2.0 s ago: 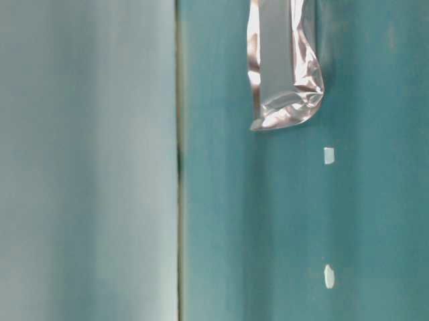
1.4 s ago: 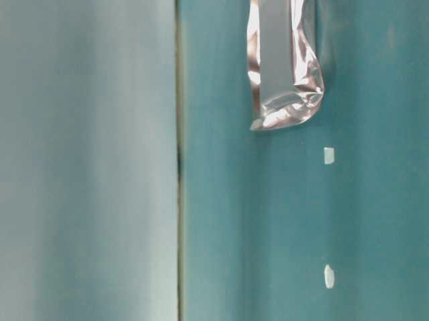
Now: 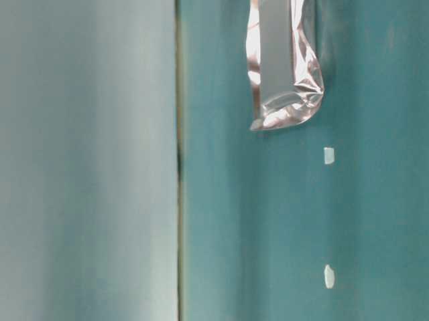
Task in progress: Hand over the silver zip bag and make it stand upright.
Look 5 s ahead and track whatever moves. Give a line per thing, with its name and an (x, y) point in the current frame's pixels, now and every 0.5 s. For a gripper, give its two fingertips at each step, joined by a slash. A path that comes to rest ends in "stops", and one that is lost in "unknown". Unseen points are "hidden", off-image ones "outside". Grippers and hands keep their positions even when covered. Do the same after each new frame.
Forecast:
silver zip bag: (283, 55) (284, 60) (283, 73) (261, 52) (223, 10) (195, 3) (201, 2) (204, 3) (200, 26) (183, 92) (188, 135)
left gripper: outside outside outside outside outside outside (132, 7)/(129, 8) (133, 8)/(130, 9) (124, 32)/(122, 33) (109, 98)/(106, 99) (115, 143)/(112, 143)
right gripper: outside outside outside outside outside outside (42, 287)/(37, 286) (84, 241)/(80, 241) (123, 241)/(119, 237) (138, 250)/(131, 244) (180, 263)/(171, 257)

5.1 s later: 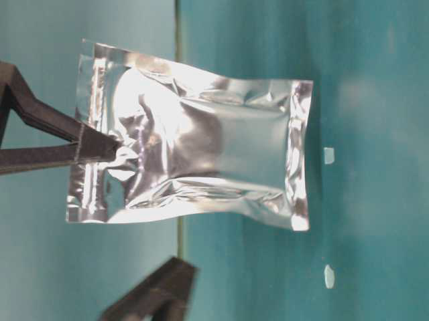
silver zip bag: (190, 142) (201, 143) (205, 144) (205, 145) (206, 145) (206, 145) (204, 144) stops
left gripper: (117, 150)/(115, 150) (130, 152)/(128, 152) (138, 153)/(135, 153) (139, 154)/(136, 154) (140, 154)/(138, 154) (141, 153)/(139, 153) (148, 134)/(137, 143) (159, 109)/(134, 124) (99, 71)/(88, 78) (50, 7)/(40, 9) outside
right gripper: (190, 265)/(180, 259) (222, 237)/(207, 236) (264, 212)/(244, 211) (284, 164)/(265, 170) (289, 137)/(278, 143) (286, 131)/(281, 135) stops

